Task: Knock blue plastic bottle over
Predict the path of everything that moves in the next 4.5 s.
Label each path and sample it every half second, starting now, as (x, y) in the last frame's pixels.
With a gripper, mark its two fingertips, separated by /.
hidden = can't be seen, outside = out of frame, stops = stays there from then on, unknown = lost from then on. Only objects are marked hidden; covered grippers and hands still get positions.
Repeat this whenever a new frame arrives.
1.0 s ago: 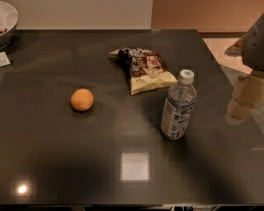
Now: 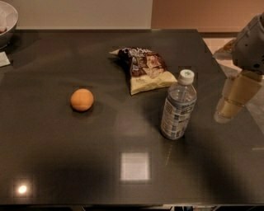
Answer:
clear plastic water bottle: (179, 107) (179, 107) (179, 107) (179, 107) (178, 106) (179, 105) (182, 103) (185, 101) (184, 105) (182, 112)
robot gripper: (219, 120)/(214, 56) (207, 125)/(201, 64) (198, 130)/(191, 69) (188, 131)/(183, 75) (180, 122)/(178, 86) (177, 115)/(176, 92) (180, 112)/(177, 90) (184, 110)/(179, 88) (182, 114)/(177, 92) (180, 121)/(175, 99)

